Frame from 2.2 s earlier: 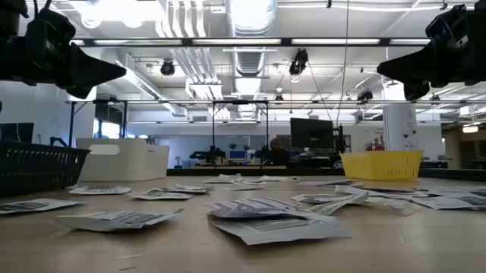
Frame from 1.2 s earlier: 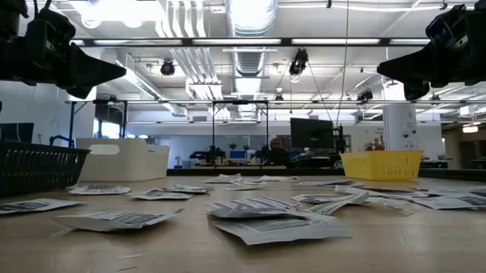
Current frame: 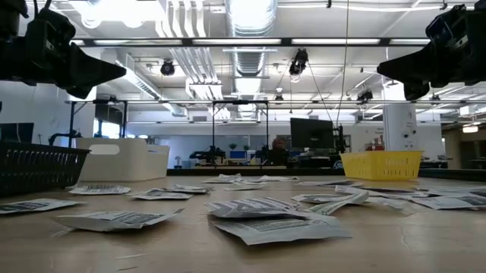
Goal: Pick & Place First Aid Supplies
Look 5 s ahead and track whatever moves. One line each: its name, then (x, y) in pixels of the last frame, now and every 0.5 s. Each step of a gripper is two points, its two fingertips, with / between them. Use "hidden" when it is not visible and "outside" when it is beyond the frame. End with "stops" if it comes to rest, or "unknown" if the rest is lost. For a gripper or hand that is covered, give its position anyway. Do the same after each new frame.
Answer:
robot's left gripper: (127, 85)/(127, 85) (127, 85)/(127, 85) (127, 85)/(127, 85) (127, 85)/(127, 85) (127, 85)/(127, 85) (127, 85)/(127, 85) (127, 85)/(127, 85) (127, 85)/(127, 85) (128, 64)/(128, 64) (130, 44)/(126, 34) (146, 31)/(144, 24)

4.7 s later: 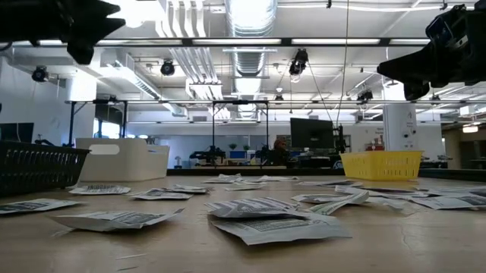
white printed first aid packet: (99, 190) (99, 190) (99, 190) (99, 190) (99, 190) (99, 190) (99, 190) (99, 190) (103, 186) (116, 166) (130, 137)
robot's left gripper: (134, 28)/(131, 18) (149, 35)/(147, 29) (142, 53)/(138, 45) (133, 95)/(129, 88) (120, 136)/(114, 132) (108, 159)/(101, 157) (107, 178)/(102, 180) (107, 186)/(103, 188) (106, 187)/(106, 187) (116, 165)/(116, 165) (145, 116)/(145, 116)

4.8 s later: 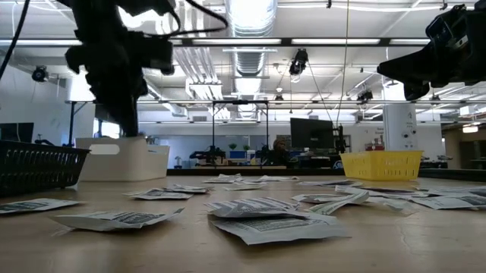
robot's left gripper: (135, 133)/(135, 133) (144, 105)/(144, 105) (134, 115)/(134, 115) (135, 136)/(135, 136) (132, 144)/(132, 144) (130, 141)/(135, 144) (154, 119)/(159, 120) (167, 104)/(171, 104) (167, 92)/(168, 91) (173, 89)/(173, 88) (188, 80)/(188, 79)
robot's right gripper: (378, 70)/(377, 72) (378, 70)/(377, 72) (378, 70)/(377, 72) (378, 70)/(377, 72) (382, 66)/(380, 69) (381, 67)/(379, 69) (384, 41)/(382, 45) (392, 59)/(390, 63) (408, 88)/(405, 91) (414, 125)/(409, 125) (392, 147)/(388, 145)

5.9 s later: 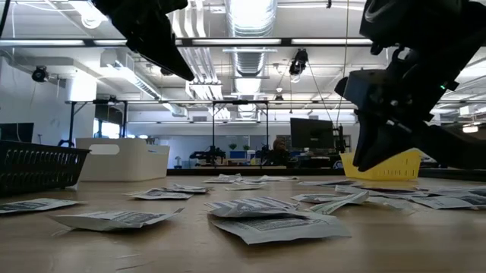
white printed first aid packet: (328, 184) (328, 184) (328, 184) (328, 184) (328, 184) (327, 183) (323, 182) (322, 179) (323, 174) (325, 170) (323, 180)
robot's left gripper: (191, 78)/(191, 76) (191, 79)/(190, 77) (191, 79)/(190, 77) (189, 82)/(188, 81) (182, 98)/(181, 98) (184, 96)/(183, 96) (184, 96)/(183, 96) (184, 96)/(183, 96) (184, 96)/(183, 96) (184, 97)/(182, 97) (196, 92)/(196, 91)
robot's right gripper: (359, 168)/(356, 165) (357, 133)/(349, 125) (373, 172)/(358, 159) (357, 179)/(346, 168) (350, 177)/(342, 168) (349, 184)/(341, 175) (341, 182)/(336, 176) (338, 181)/(338, 181) (337, 170)/(337, 170) (333, 126)/(333, 126) (340, 128)/(340, 128)

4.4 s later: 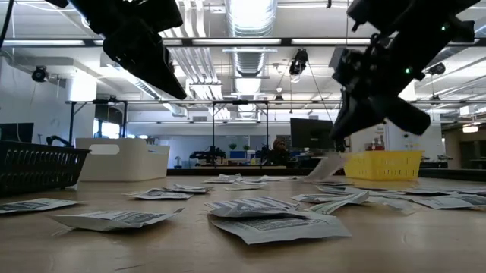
white printed first aid packet: (326, 168) (323, 180) stops
robot's left gripper: (184, 96)/(183, 96) (186, 97)/(186, 96) (239, 96)/(240, 97) (274, 120)/(276, 123) (297, 136)/(301, 138) (305, 160)/(308, 162) (302, 177)/(302, 177) (294, 188)/(294, 188) stops
robot's right gripper: (332, 136)/(332, 136) (338, 119)/(338, 119) (357, 149)/(357, 149) (357, 145)/(357, 145) (349, 152)/(349, 152) (349, 163)/(349, 163) (338, 159)/(338, 159) (338, 156)/(338, 156) (355, 154)/(355, 154) (355, 155)/(352, 153) (353, 175)/(343, 168)

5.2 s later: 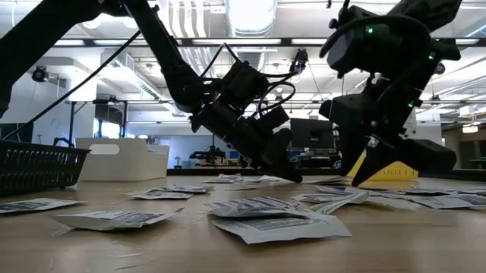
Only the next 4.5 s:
robot's left gripper: (293, 190)/(293, 190) (293, 190)/(293, 190) (294, 190)/(294, 190) (294, 190)/(294, 190) (296, 191)/(296, 191) (294, 184)/(294, 184) (291, 178)/(291, 178) (289, 182)/(289, 182) (286, 185)/(286, 185) (287, 185)/(287, 185)
robot's right gripper: (353, 184)/(344, 176) (345, 174)/(338, 167) (347, 176)/(341, 170) (347, 182)/(342, 177) (344, 180)/(341, 177) (344, 176)/(344, 176) (344, 164)/(344, 164) (345, 168)/(344, 167) (342, 181)/(332, 172) (330, 182)/(323, 173)

